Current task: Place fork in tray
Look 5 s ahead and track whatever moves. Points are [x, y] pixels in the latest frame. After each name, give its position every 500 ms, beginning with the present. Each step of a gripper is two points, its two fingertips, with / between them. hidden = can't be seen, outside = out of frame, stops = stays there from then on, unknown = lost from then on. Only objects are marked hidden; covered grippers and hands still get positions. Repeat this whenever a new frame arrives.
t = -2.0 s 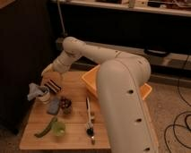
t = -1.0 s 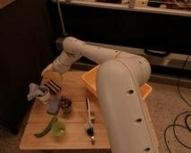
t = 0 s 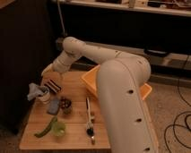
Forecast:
robot's right gripper: [42, 76]/[59, 83] [42, 76]/[59, 83] [44, 76]/[61, 83] [58, 82]/[75, 90] [76, 94]/[92, 103] [90, 106]/[106, 117] [91, 108]/[107, 119] [91, 110]/[105, 121] [89, 110]/[102, 119] [85, 111]/[99, 118] [87, 110]/[101, 115]

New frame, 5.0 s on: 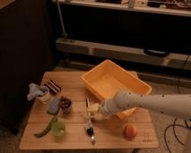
robot's right gripper: [87, 110]/[101, 115] [88, 109]/[102, 115] [89, 110]/[100, 114] [89, 109]/[99, 113] [88, 110]/[98, 114] [88, 111]/[98, 115] [90, 112]/[98, 116] [92, 115]/[95, 116] stops

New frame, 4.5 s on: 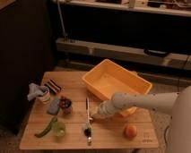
metal fork: [90, 129] [92, 129] [93, 130] [95, 128] [97, 125] [96, 120] [93, 112] [92, 105] [91, 92] [91, 87] [93, 84]
robot's right gripper: [93, 115]/[95, 116] [93, 115]/[95, 116] [93, 115]/[96, 116] [93, 114]/[95, 115] [93, 109]/[96, 110] [94, 106]/[97, 107] [91, 101]/[94, 102] [91, 95]/[94, 96] [91, 82]/[94, 83] [90, 77]/[93, 78] [90, 77]/[93, 78]

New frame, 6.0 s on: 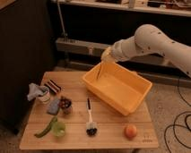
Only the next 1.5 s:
metal fork: [100, 68] [109, 72] [114, 73] [115, 74]
robot's right gripper: [101, 58]/[104, 59] [111, 60]/[114, 62] [116, 65]/[118, 66] [118, 66]/[121, 69]

